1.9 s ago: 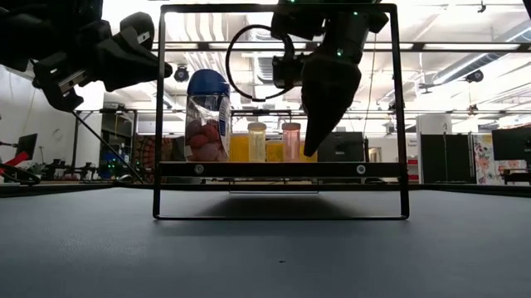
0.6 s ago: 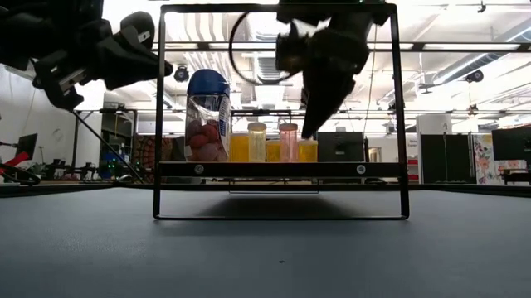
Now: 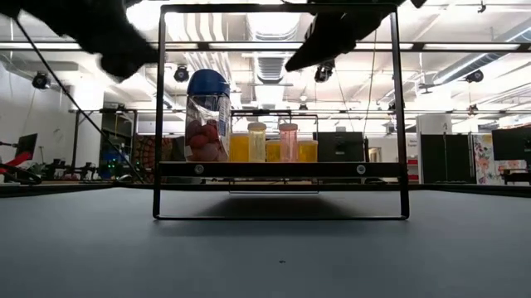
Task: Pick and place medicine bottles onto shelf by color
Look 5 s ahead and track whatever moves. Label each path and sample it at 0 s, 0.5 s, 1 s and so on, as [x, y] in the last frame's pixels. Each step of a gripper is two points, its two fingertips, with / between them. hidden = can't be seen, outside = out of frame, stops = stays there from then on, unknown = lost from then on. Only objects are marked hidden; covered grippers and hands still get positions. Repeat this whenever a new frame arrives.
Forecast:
orange medicine bottle: hidden hidden hidden hidden hidden hidden hidden hidden [23, 30] [156, 60] [267, 94]
robot's left gripper: [165, 58]/[165, 58] [13, 95]/[14, 94] outside outside outside outside outside outside [28, 26]/[14, 2] [198, 35]/[193, 23] [265, 93]/[263, 90]
robot's right gripper: [286, 70]/[286, 70] [292, 67]/[292, 67] [300, 84]/[300, 84] [300, 84]/[300, 84] [300, 84]/[300, 84] [300, 84]/[300, 84] [300, 84]/[300, 84] [303, 88]/[303, 88] [323, 81]/[323, 81] [345, 78]/[345, 78] [360, 68]/[360, 68]

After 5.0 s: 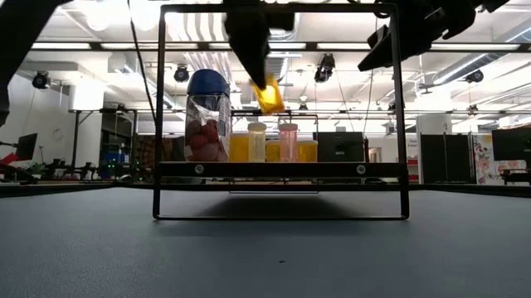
orange medicine bottle: [266, 93] [280, 119] [290, 138] [292, 145] [295, 147] [295, 147] [295, 147] [291, 147] stops
robot's left gripper: [262, 89]/[260, 86] [280, 119]/[281, 118] [284, 130]/[285, 130] [285, 133]/[286, 132] [281, 117]/[280, 116] [267, 43]/[262, 38] [212, 4]/[206, 2] [193, 18]/[193, 17] [180, 43]/[190, 43] [179, 43]/[191, 39] [182, 47]/[194, 45]
robot's right gripper: [359, 68]/[359, 68] [365, 78]/[365, 78] [365, 78]/[365, 78] [365, 78]/[365, 78] [359, 75]/[359, 75] [339, 75]/[339, 75] [302, 89]/[302, 89] [294, 133]/[294, 133] [289, 123]/[289, 123] [289, 127]/[289, 127] [290, 130]/[290, 130]

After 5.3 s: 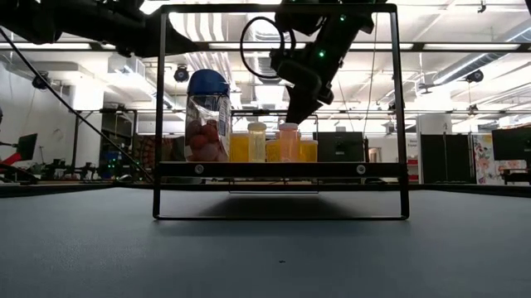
orange medicine bottle: [290, 147] [287, 147] [278, 147] stops
robot's left gripper: [184, 50]/[196, 49] [184, 49]/[195, 48] [184, 49]/[195, 48] [184, 49]/[195, 48] [184, 49]/[196, 48] [224, 58]/[225, 49] [241, 106]/[242, 106] [242, 125]/[243, 125] [242, 135]/[242, 135] [238, 132]/[239, 132] [241, 112]/[241, 111]
robot's right gripper: [288, 130]/[288, 130] [288, 132]/[288, 132] [277, 135]/[277, 135] [275, 133]/[275, 133] [275, 117]/[275, 117] [293, 98]/[293, 98] [270, 108]/[270, 108] [276, 128]/[276, 128] [281, 133]/[281, 133] [282, 133]/[282, 133] [276, 122]/[276, 122]

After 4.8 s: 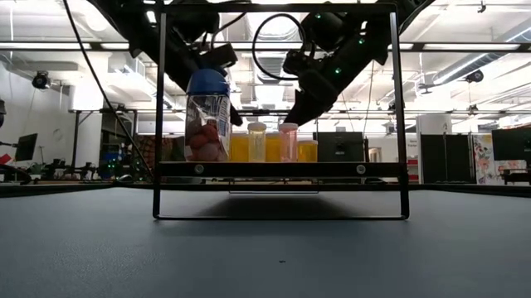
robot's left gripper: [240, 124]/[240, 124] [241, 86]/[242, 86] [237, 67]/[237, 66] [237, 67]/[237, 66] [237, 67]/[237, 67] [236, 63]/[236, 61] [173, 13]/[173, 6] outside outside outside outside
robot's right gripper: [281, 132]/[281, 132] [271, 124]/[271, 124] [278, 132]/[278, 132] [277, 130]/[277, 130] [273, 111]/[273, 111] [281, 96]/[281, 96] [297, 50]/[297, 50] stops

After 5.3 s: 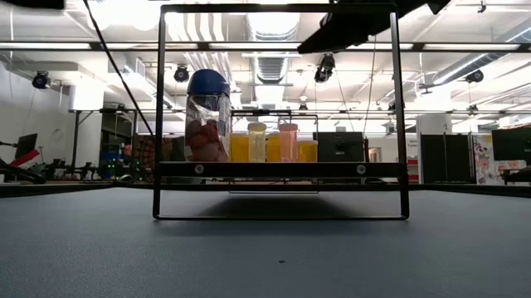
pale yellow medicine bottle: hidden hidden hidden [279, 62] [285, 89] [288, 98] [283, 118] [285, 124] [283, 135] stops
robot's left gripper: outside outside outside [274, 58]/[273, 52] [280, 82]/[278, 78] [284, 91]/[282, 87] [280, 108]/[278, 105] [277, 119]/[274, 116] [279, 122]/[274, 116] [284, 72]/[276, 64] outside
robot's right gripper: [297, 50]/[297, 50] [327, 46]/[327, 46] [345, 49]/[345, 49] [355, 65]/[355, 65] [362, 75]/[362, 75] [362, 76]/[362, 76] [365, 81]/[365, 81] [365, 82]/[365, 82] [366, 82]/[366, 82] [359, 80]/[359, 80] [342, 73]/[342, 73]

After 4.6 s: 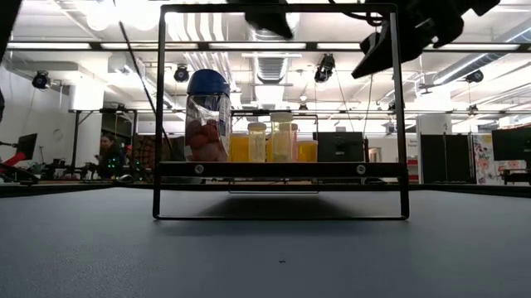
pale yellow medicine bottle: [282, 137] [282, 137] [282, 137] [282, 137] [282, 137] [284, 137] [287, 137] [296, 142] [314, 154] stops
robot's left gripper: [288, 40]/[281, 30] outside outside outside outside outside stops
robot's right gripper: [353, 76]/[353, 76] [337, 71]/[337, 71] [318, 58]/[318, 58] [307, 58]/[307, 58] [288, 77]/[286, 79] [277, 109]/[277, 109] [283, 115]/[283, 115] [295, 114]/[295, 114] [311, 113]/[311, 113] [329, 124]/[320, 130] [336, 144]/[323, 151]

